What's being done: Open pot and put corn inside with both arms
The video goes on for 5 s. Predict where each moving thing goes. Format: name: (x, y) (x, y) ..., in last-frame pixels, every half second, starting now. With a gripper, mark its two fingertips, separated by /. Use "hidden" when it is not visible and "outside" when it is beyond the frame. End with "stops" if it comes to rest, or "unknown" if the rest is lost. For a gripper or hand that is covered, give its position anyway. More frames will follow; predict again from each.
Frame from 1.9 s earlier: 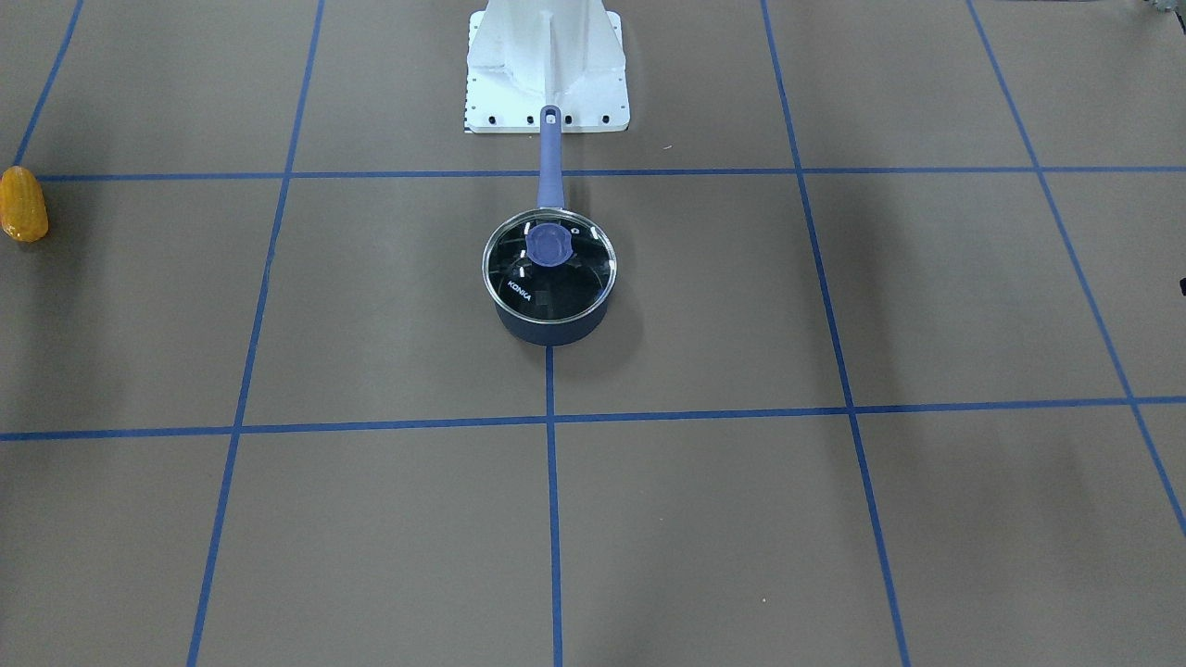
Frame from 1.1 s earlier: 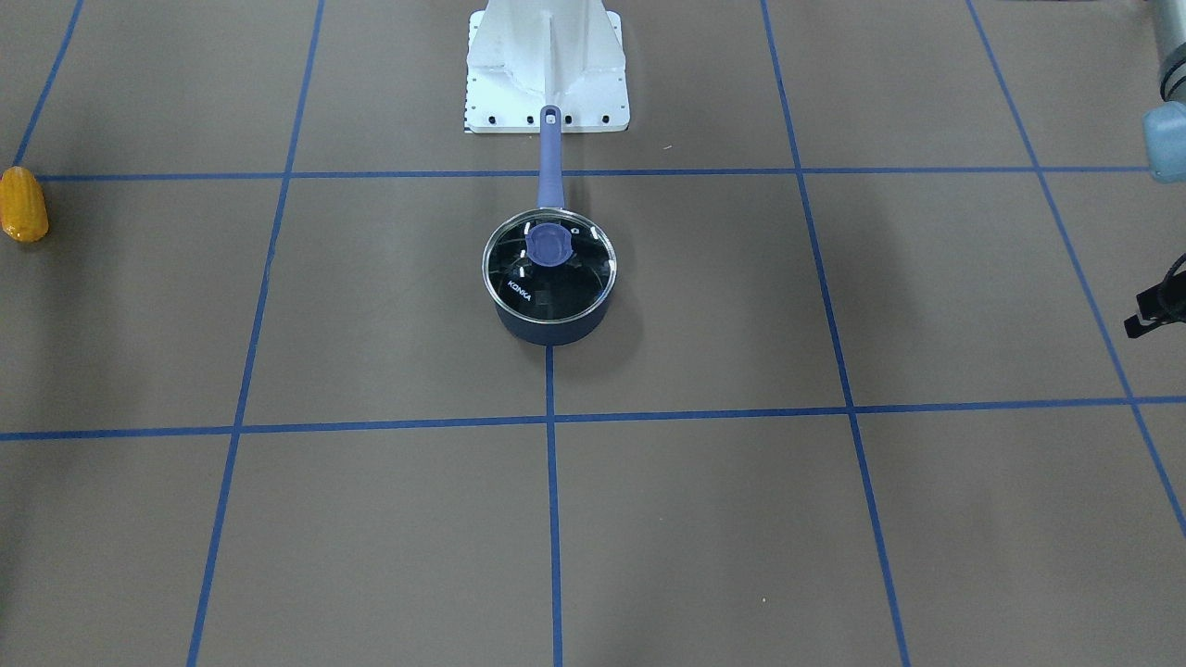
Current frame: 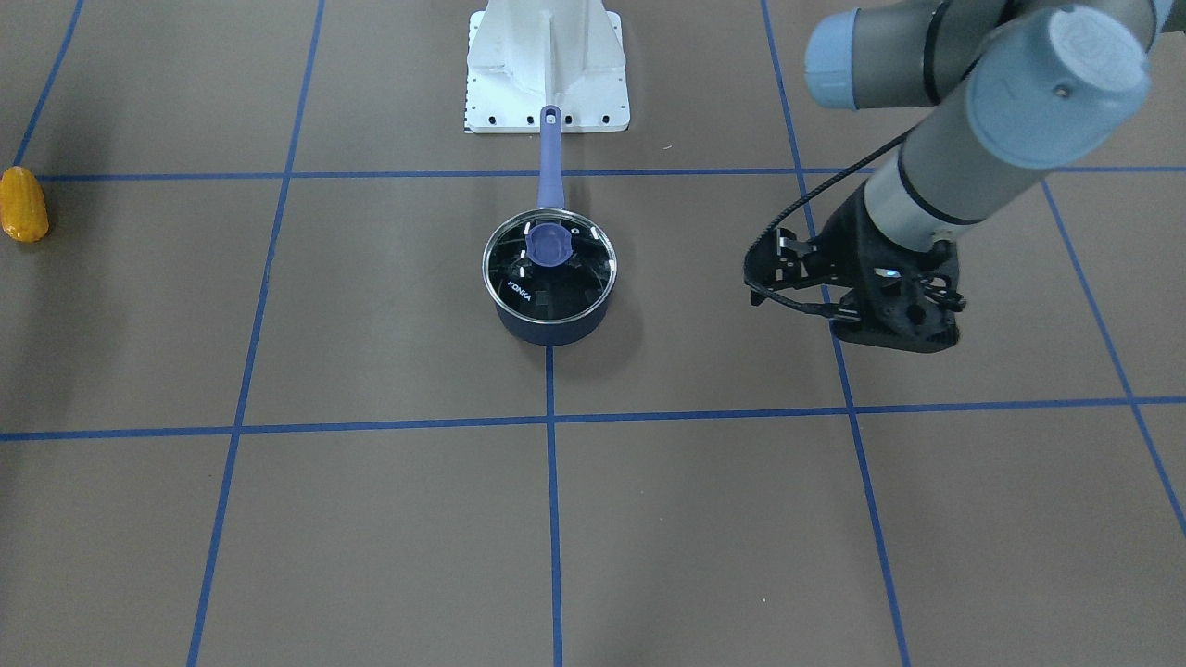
yellow corn cob: (22, 204) (22, 204) (22, 204) (22, 204) (22, 204) (22, 204) (22, 204) (22, 204) (25, 208) (27, 212) (42, 224)
robot's left gripper: (805, 313)/(724, 298) (691, 303)/(613, 287) (648, 289)/(571, 273) (640, 286)/(564, 271) (641, 286)/(565, 270) (642, 286)/(568, 271) (633, 279)/(561, 264) stops
robot's right gripper: outside outside (8, 197)/outside (26, 194)/outside (39, 191)/outside (39, 190)/outside (49, 189)/outside (53, 184)/outside (46, 189)/(3, 211) (39, 197)/(10, 212) (53, 204)/(25, 219)

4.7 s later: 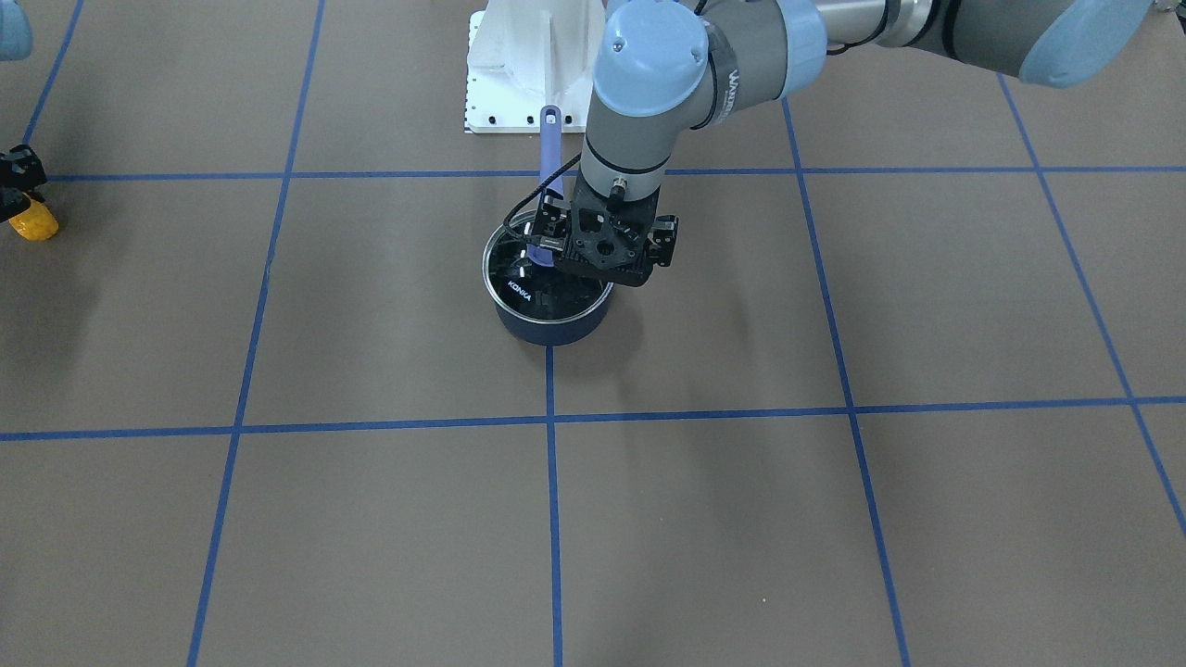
yellow corn cob: (28, 213) (49, 229) (70, 245) (86, 259) (91, 265) (95, 271) (95, 271) (96, 272) stops
robot's left gripper: (632, 276)/(561, 260) (635, 273)/(563, 258) (609, 253)/(539, 238) (591, 246)/(522, 231) (582, 244)/(516, 229) (578, 246)/(514, 232) (575, 252)/(513, 239) (575, 254)/(515, 241) (579, 259)/(519, 247) (577, 267)/(517, 255) (573, 268)/(524, 258)
robot's right gripper: (41, 198)/(12, 213) (61, 208)/(33, 223) (87, 223)/(60, 240) (106, 250)/(78, 267) (108, 253)/(80, 271) stops

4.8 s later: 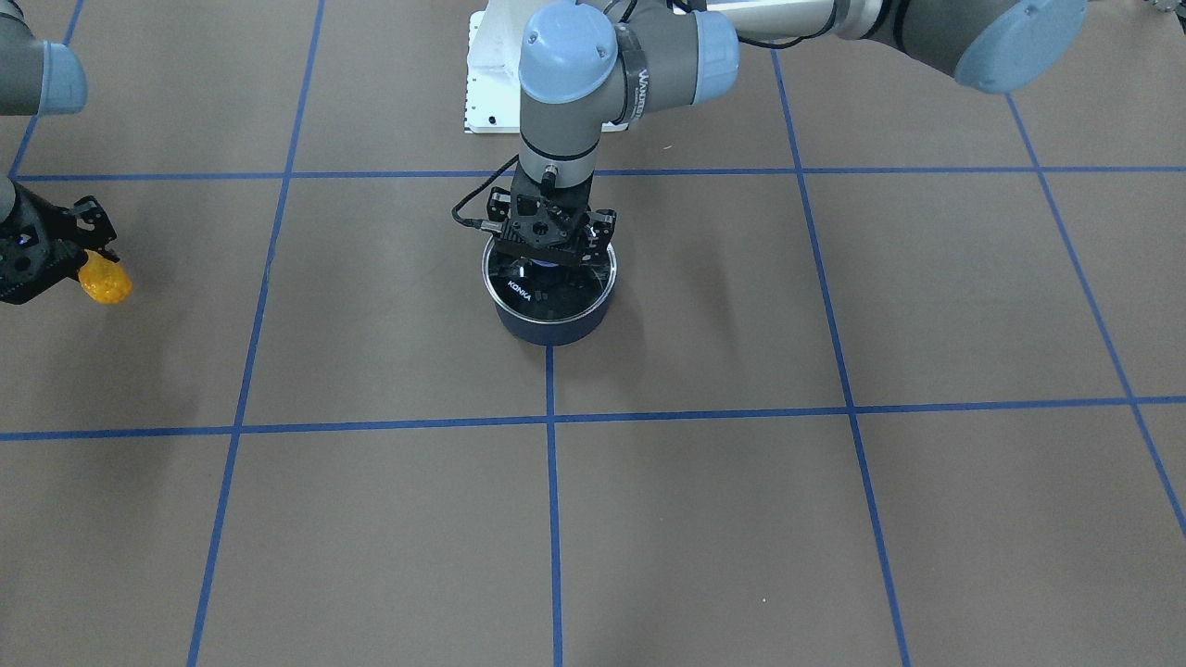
yellow corn cob: (100, 276) (107, 279) (115, 282) (122, 285) (206, 282) (293, 279) (393, 266) (493, 254) (546, 268) (557, 285) (559, 284)
glass lid with blue knob: (549, 265) (555, 268) (561, 271) (567, 274) (612, 290) (660, 307) (725, 322) (790, 337) (852, 344) (894, 342) (918, 338)
robot's left gripper: (575, 268)/(520, 257) (571, 267)/(528, 258) (576, 265)/(532, 257) (592, 272)/(547, 264) (630, 290)/(584, 281) (694, 310)/(648, 300) (765, 331)/(718, 317) (824, 343)/(777, 327) (879, 351)/(833, 335) (938, 347)/(892, 330) (964, 338)/(921, 321)
robot's right gripper: (113, 258)/(85, 276) (113, 258)/(84, 276) (116, 258)/(88, 276) (140, 269)/(111, 288) (211, 270)/(182, 292) (327, 249)/(298, 270) (446, 216)/(416, 233) (520, 219)/(490, 234) (555, 229)/(521, 247) (568, 214)/(505, 248) (552, 228)/(487, 262)

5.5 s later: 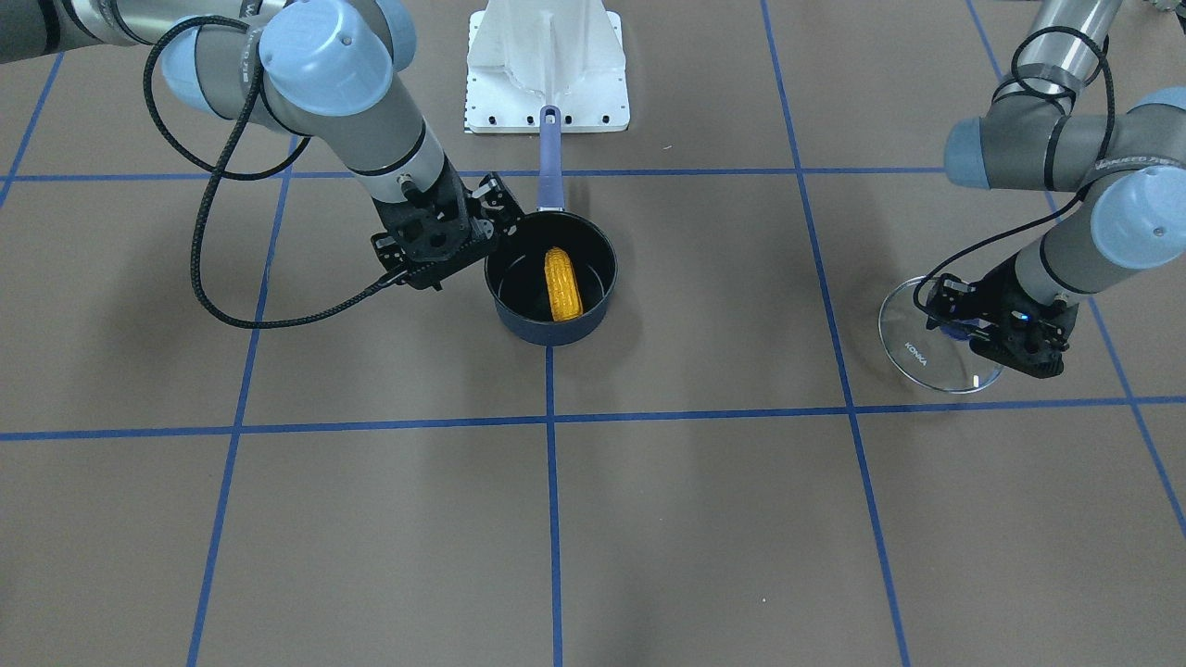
robot's left gripper: (972, 341)/(931, 325) (963, 340)/(924, 323) (958, 337)/(919, 320) (958, 337)/(919, 321) (956, 339)/(918, 323) (965, 341)/(913, 319) (971, 343)/(912, 317) (1092, 366)/(1021, 342) outside/(1155, 322) outside outside
robot's right gripper: (508, 249)/(441, 285) (492, 254)/(426, 291) (486, 257)/(419, 294) (482, 260)/(415, 296) (480, 262)/(413, 298) (479, 263)/(412, 299) (459, 276)/(388, 312) (369, 308)/(291, 341) (243, 332)/(155, 354) outside outside

